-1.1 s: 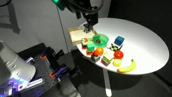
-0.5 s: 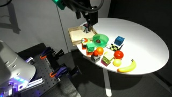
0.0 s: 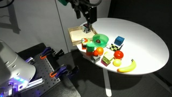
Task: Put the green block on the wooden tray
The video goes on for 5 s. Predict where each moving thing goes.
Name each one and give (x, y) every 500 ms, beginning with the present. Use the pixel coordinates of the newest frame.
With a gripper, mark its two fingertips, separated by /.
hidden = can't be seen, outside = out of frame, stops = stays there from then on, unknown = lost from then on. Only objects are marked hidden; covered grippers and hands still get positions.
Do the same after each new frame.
gripper: (89, 27)/(79, 18) (90, 30)/(82, 22) (92, 35)/(85, 27) (92, 39)/(86, 32) (93, 39)/(86, 32) (91, 45)/(85, 38) (91, 47)/(86, 40) (91, 47)/(87, 40) (92, 48)/(88, 41) (92, 49)/(88, 44) (92, 49)/(89, 45)

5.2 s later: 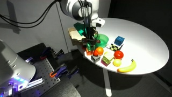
green block: (91, 47) (90, 42) (90, 37) (90, 34) (90, 33) (90, 33) (90, 35) (90, 36) (87, 36) stops
gripper: (92, 48)/(89, 44) (91, 43)/(88, 40) (91, 38)/(88, 35) (91, 34)/(88, 32) (91, 34)/(88, 32) (91, 33)/(88, 31) (92, 35)/(88, 33) (93, 37)/(88, 33) (93, 34)/(88, 30) (92, 30)/(87, 26) (90, 31)/(85, 27)

